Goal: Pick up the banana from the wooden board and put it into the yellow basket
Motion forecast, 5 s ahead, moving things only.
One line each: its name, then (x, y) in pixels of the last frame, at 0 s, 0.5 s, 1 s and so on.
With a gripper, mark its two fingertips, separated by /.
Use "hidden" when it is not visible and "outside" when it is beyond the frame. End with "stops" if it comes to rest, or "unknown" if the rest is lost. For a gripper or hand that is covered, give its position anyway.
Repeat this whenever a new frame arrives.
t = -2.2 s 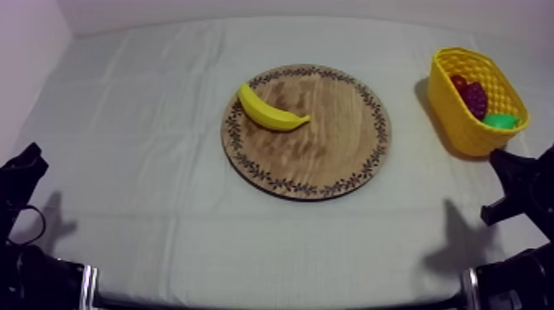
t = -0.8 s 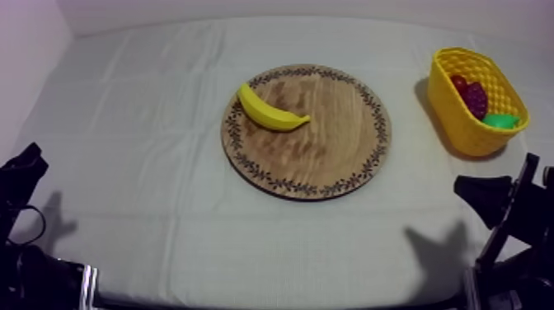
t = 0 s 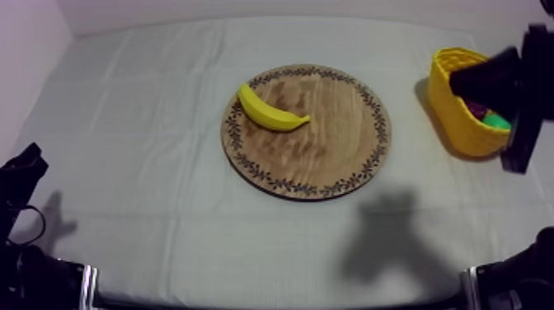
yellow banana: (270, 113) (270, 113) (270, 113) (270, 113) (270, 113) (270, 113) (270, 113) (270, 113) (270, 113) (267, 104) (271, 68)
robot's right gripper: (453, 78)/(454, 77) outside outside (281, 33)/outside (263, 57)/outside (263, 105)/(296, 54) (243, 122)/(275, 78) (243, 121)/(274, 83) (252, 122)/(273, 95) (253, 116)/(266, 100) (254, 73)/(268, 57)

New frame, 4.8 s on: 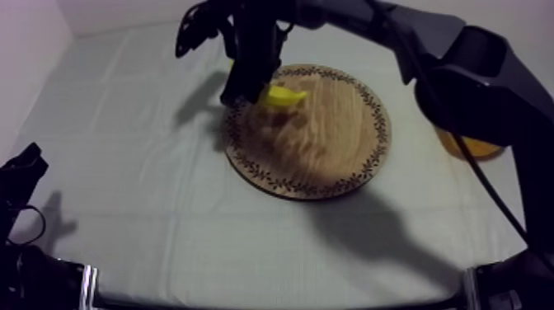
yellow banana: (264, 89) (282, 35) (350, 19) (417, 23) (484, 41) (502, 65) (486, 83) hidden hidden hidden hidden
robot's right gripper: (250, 94)/(263, 78) (268, 37)/(283, 21) (322, 16)/(339, 2) (412, 8)/outside (478, 29)/(495, 23) (484, 58)/(501, 53) (462, 83)/(481, 78) (445, 87)/(485, 76) (462, 52)/(504, 44) (481, 36)/(513, 33) (500, 75)/(511, 72)

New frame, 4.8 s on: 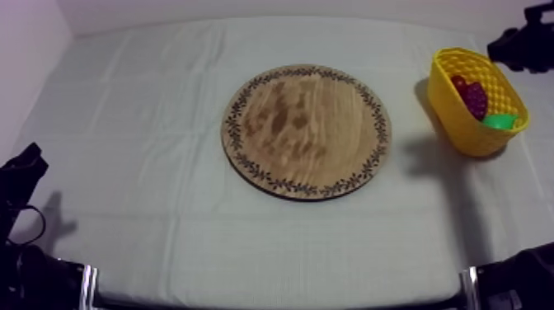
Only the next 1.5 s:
robot's right gripper: (493, 49)/(513, 46) (507, 113)/(508, 112) (500, 153)/(500, 153) (501, 154)/(502, 154)

